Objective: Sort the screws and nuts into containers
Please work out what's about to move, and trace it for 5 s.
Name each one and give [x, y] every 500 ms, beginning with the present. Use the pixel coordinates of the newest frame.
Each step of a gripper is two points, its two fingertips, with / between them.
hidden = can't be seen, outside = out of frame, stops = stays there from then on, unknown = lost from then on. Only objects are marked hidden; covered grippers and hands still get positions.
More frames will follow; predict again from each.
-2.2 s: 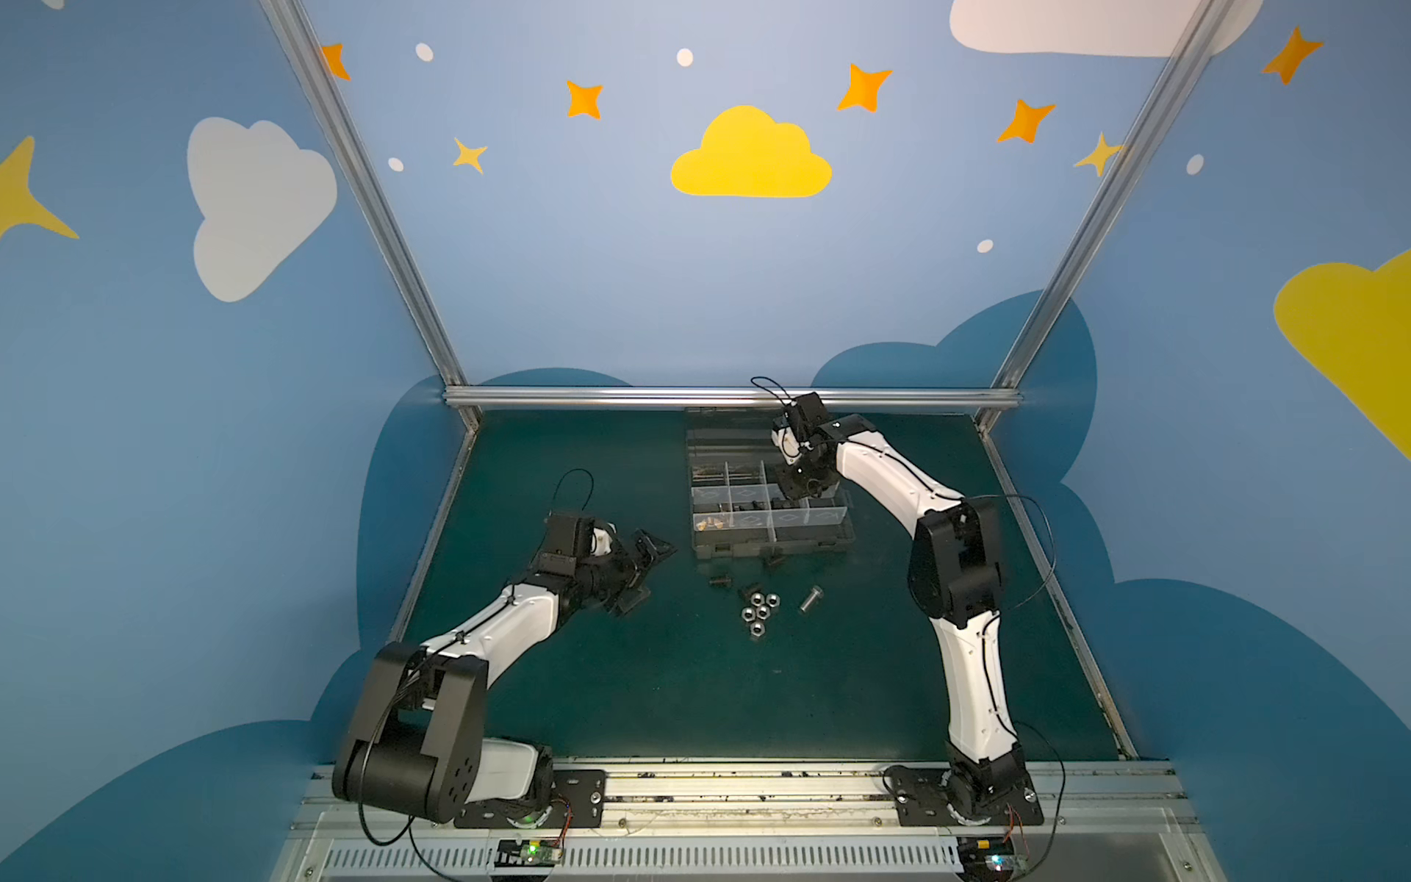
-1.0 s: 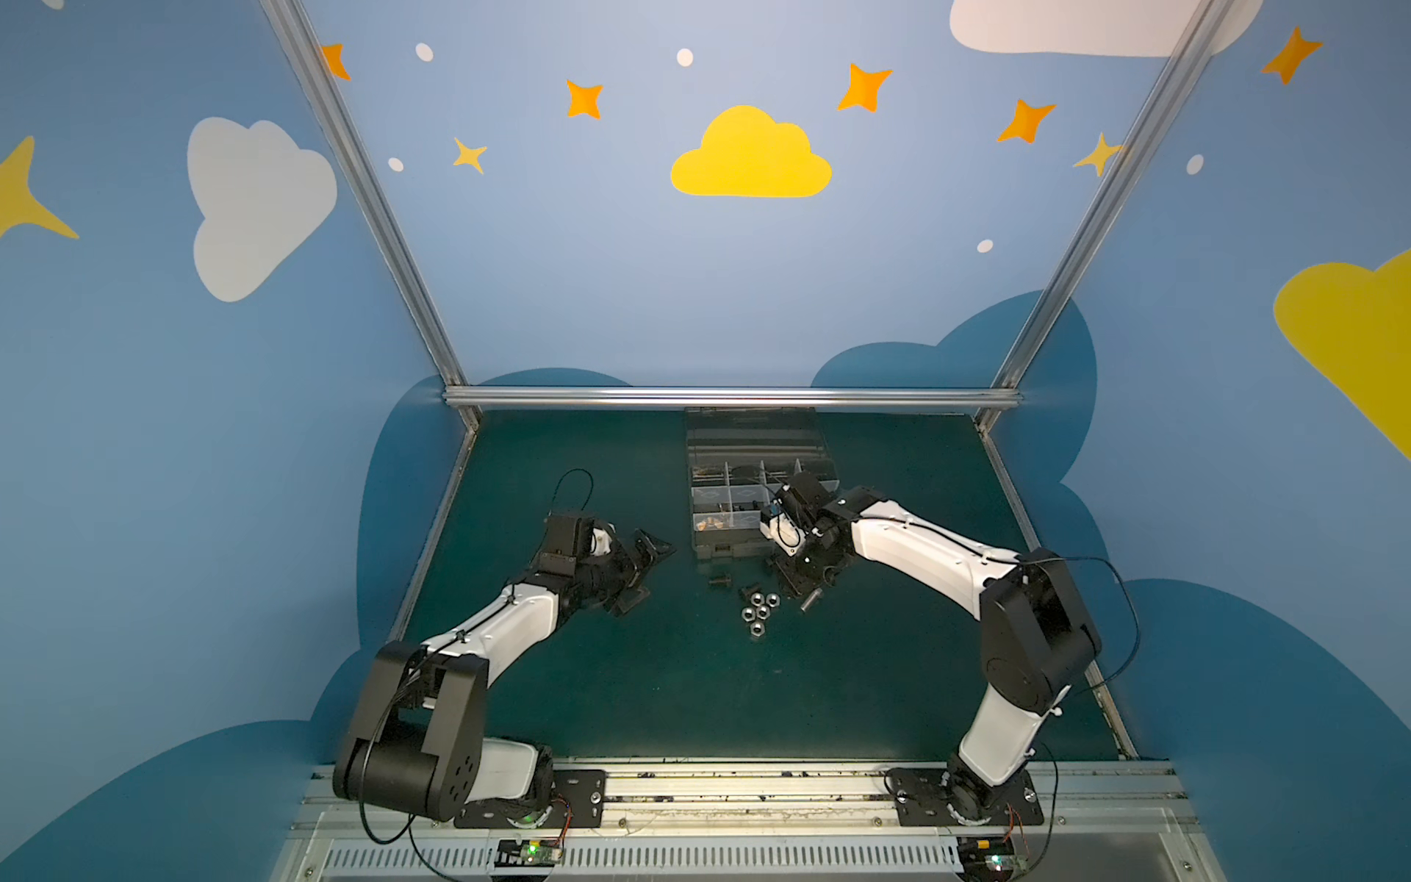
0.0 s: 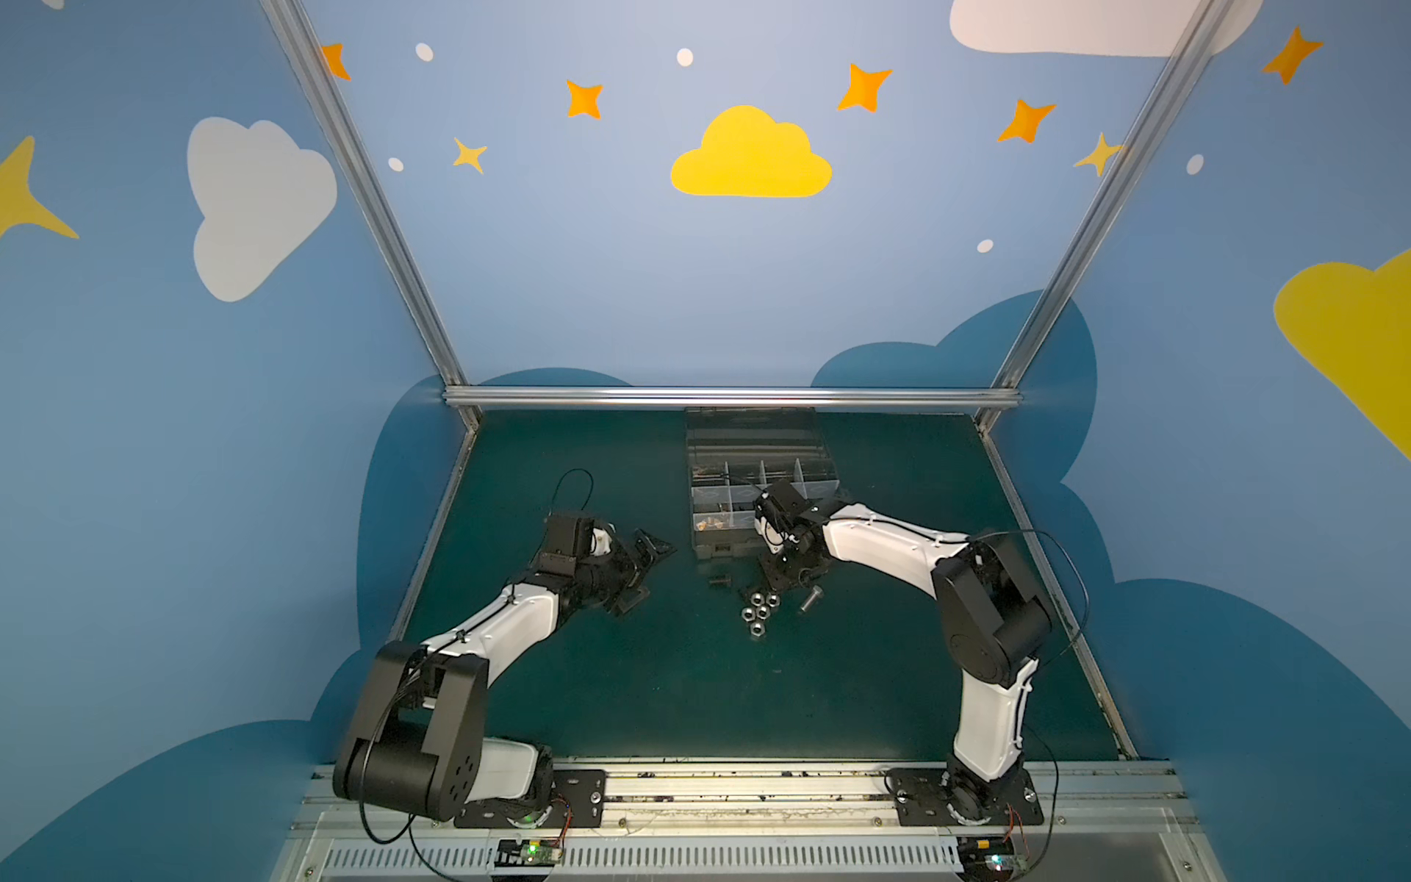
right gripper: [767, 589]/[783, 595] [765, 591]/[780, 597] [763, 599]/[778, 604] [763, 603]/[778, 606] [765, 604]/[778, 606] [767, 604]/[778, 606] [767, 604]/[778, 606] [795, 555]/[806, 559] [829, 509]/[840, 512] [828, 502]/[839, 504] [816, 526]/[828, 530]

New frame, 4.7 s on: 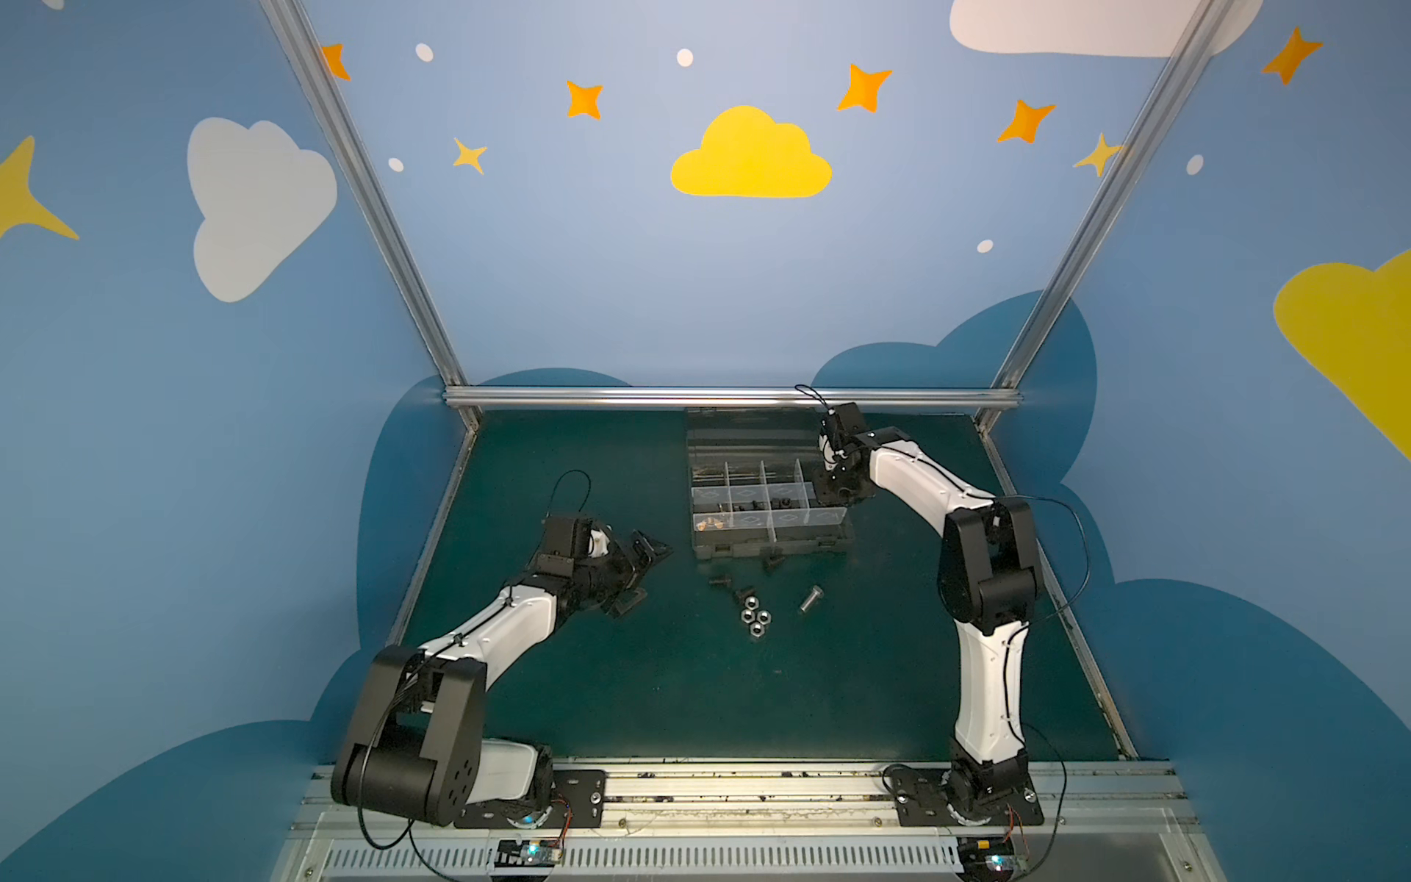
right gripper: [825, 503]/[836, 505] [810, 541]/[822, 546] [795, 580]/[809, 587] [780, 610]/[796, 619] [767, 608]/[783, 616] [755, 605]/[770, 612] [748, 605]/[764, 612] stops

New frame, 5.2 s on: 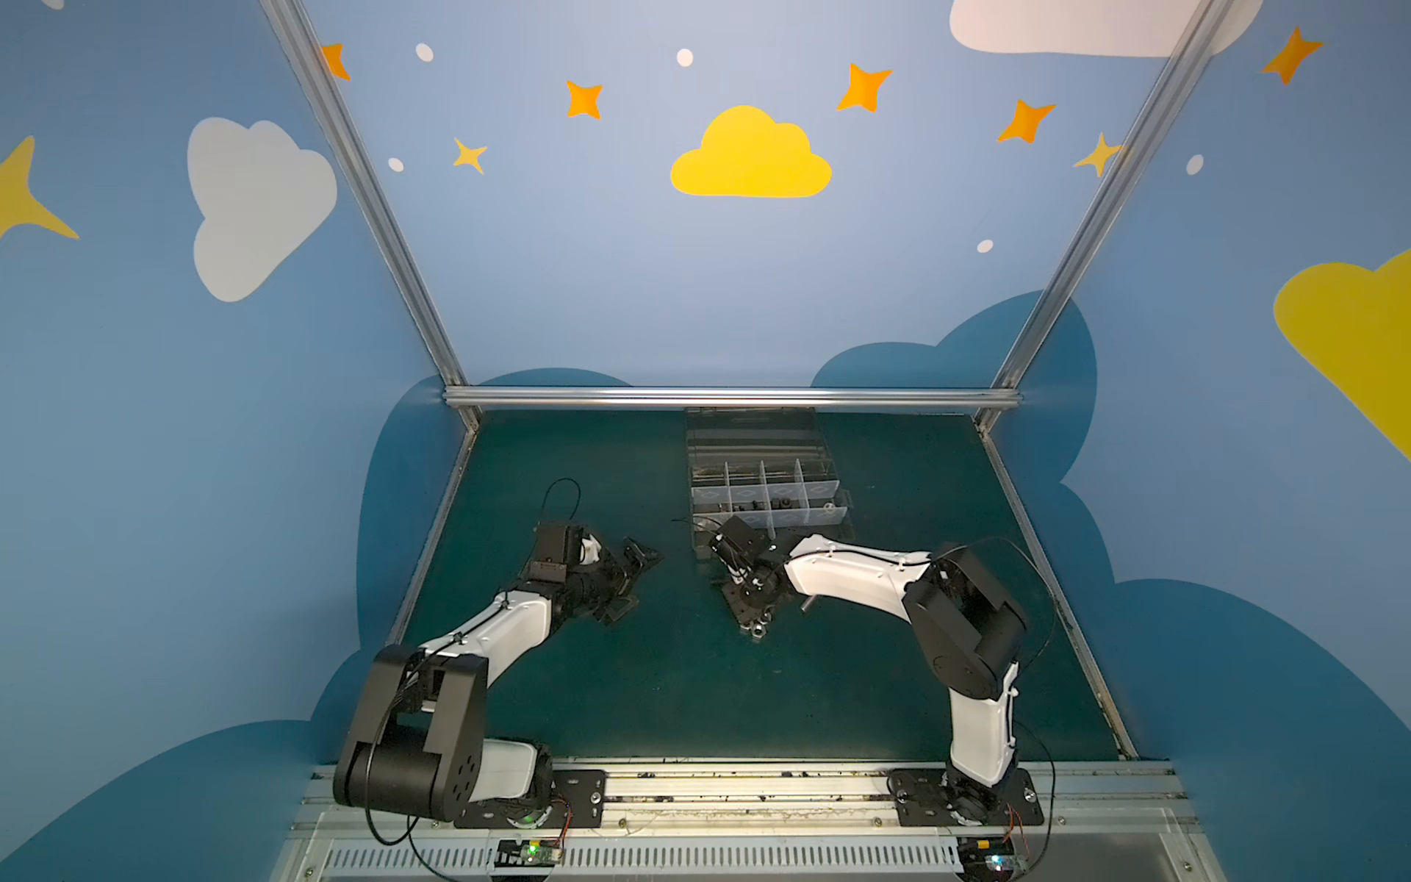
right gripper: [743, 611]/[754, 615] [756, 587]/[767, 591] [808, 515]/[819, 518] [820, 502]/[831, 504] [817, 501]/[831, 503] [822, 494]/[838, 498] [791, 576]/[807, 584] [774, 606]/[789, 613] [754, 604]/[769, 609] stops

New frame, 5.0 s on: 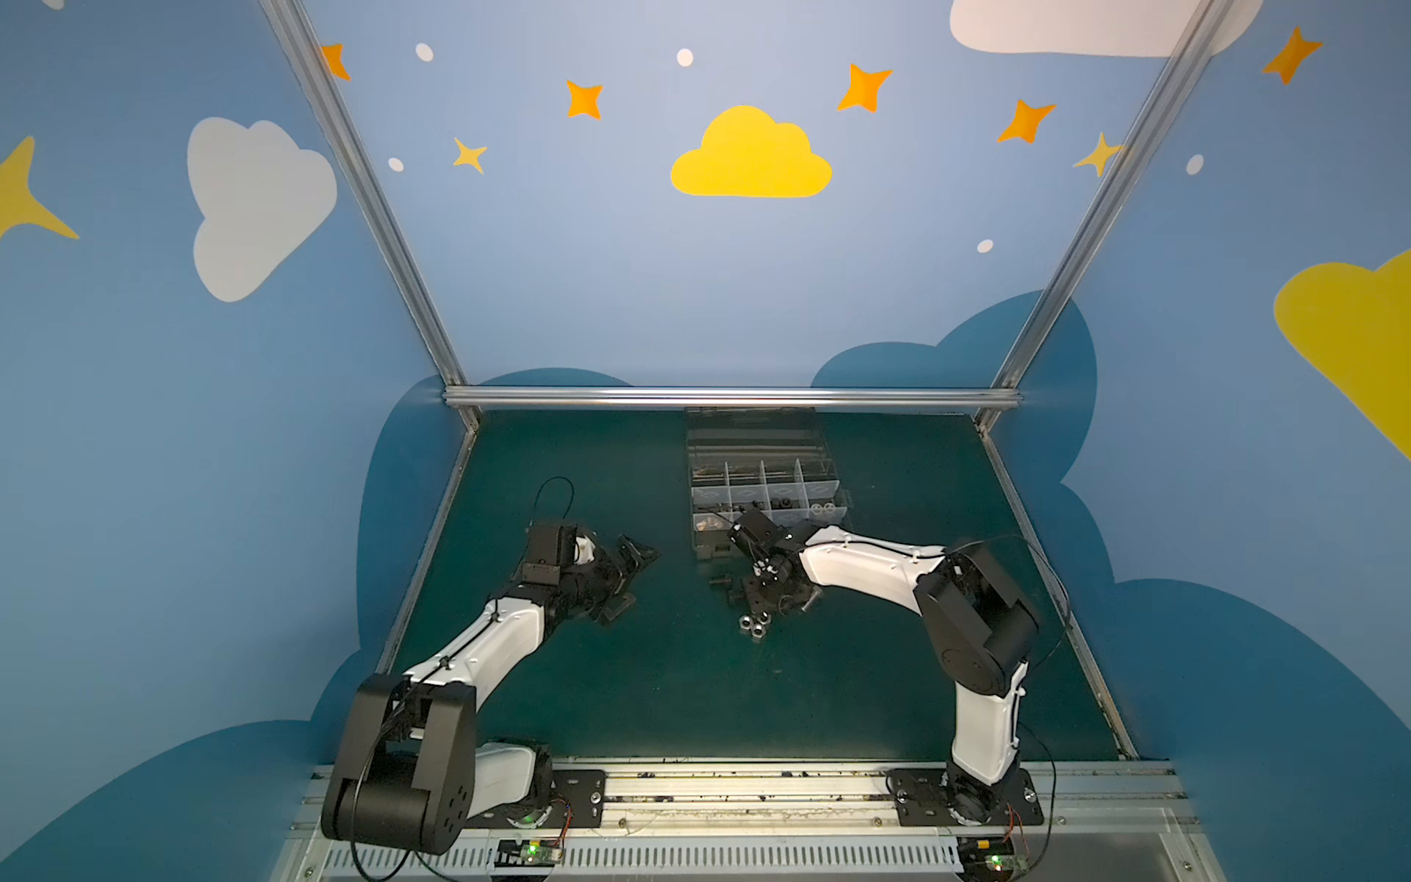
right gripper: [754, 611]/[769, 615] [753, 617]/[768, 621] [752, 622]/[767, 626] [754, 622]/[765, 626] [754, 622]/[765, 626] [792, 548]/[803, 552] [815, 510]/[826, 514] [828, 497]/[840, 499] [826, 497]/[837, 500] [821, 495]/[836, 499] [803, 509]/[819, 514]

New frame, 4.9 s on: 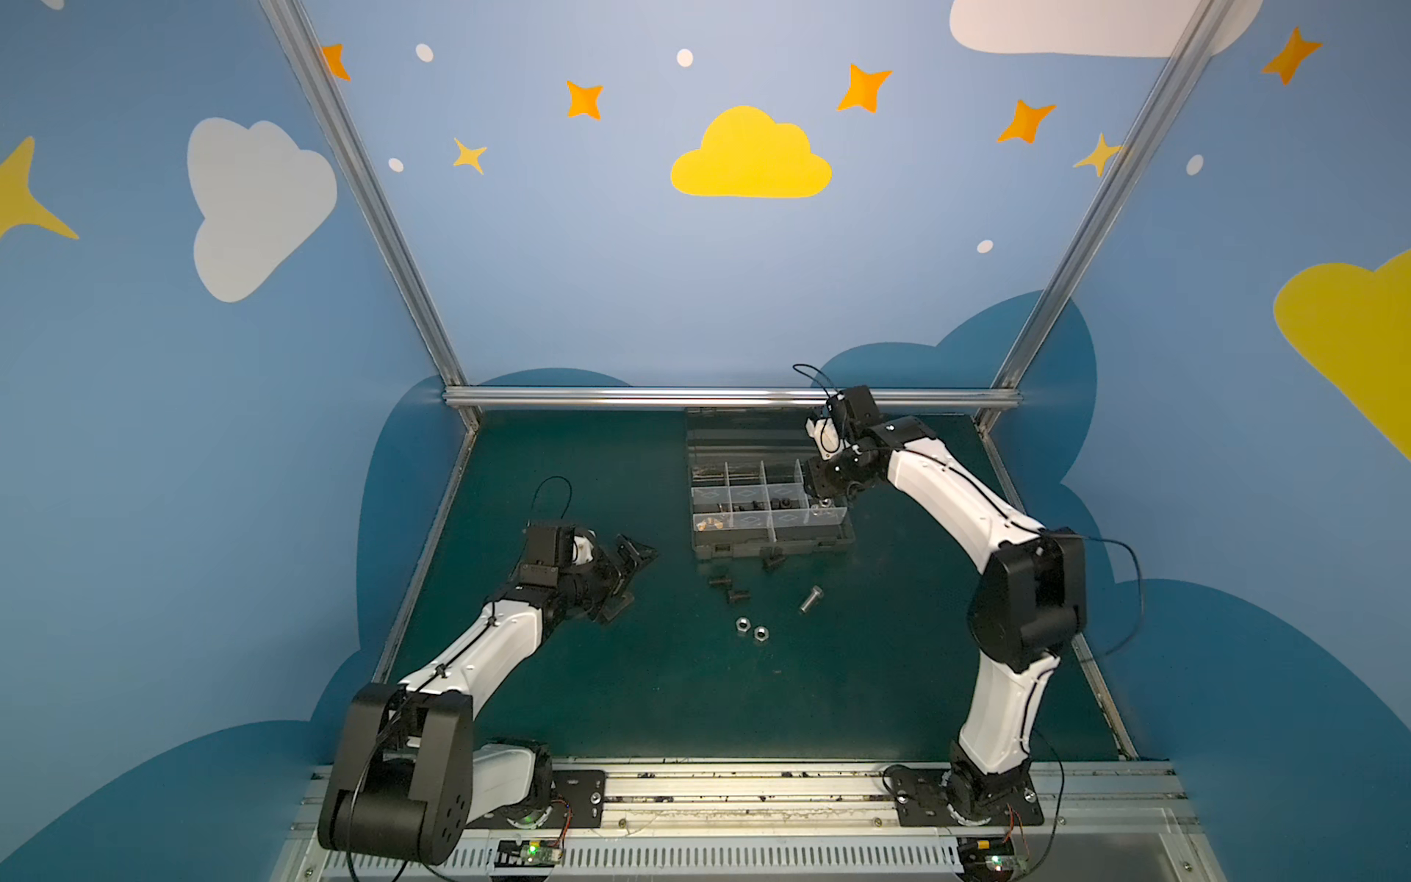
right gripper: [809, 494]/[825, 498] [780, 569]/[795, 576] [755, 628]/[770, 636] [750, 636]/[765, 642] [750, 639]/[765, 643] [751, 639]/[765, 644] [752, 639]/[765, 644] [753, 640]/[765, 645] [754, 642]/[765, 646] stops

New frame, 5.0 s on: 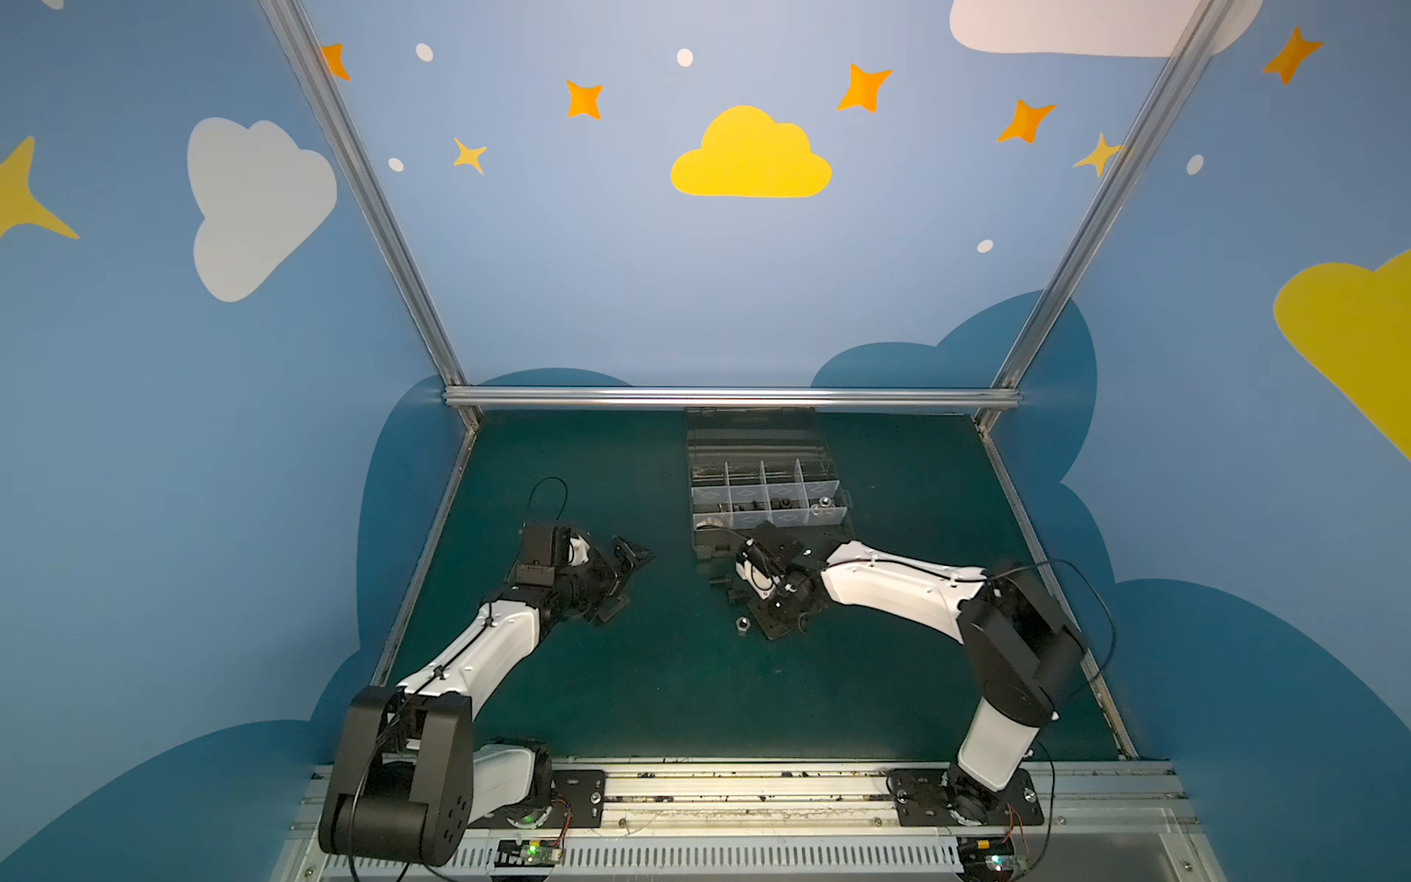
right gripper: [763, 635]/[774, 639] [809, 526]/[820, 530] [820, 501]/[831, 503] [818, 501]/[833, 503] [802, 504]/[818, 509] [779, 542]/[794, 550] [751, 596]/[767, 605] [737, 620]/[752, 628] stops

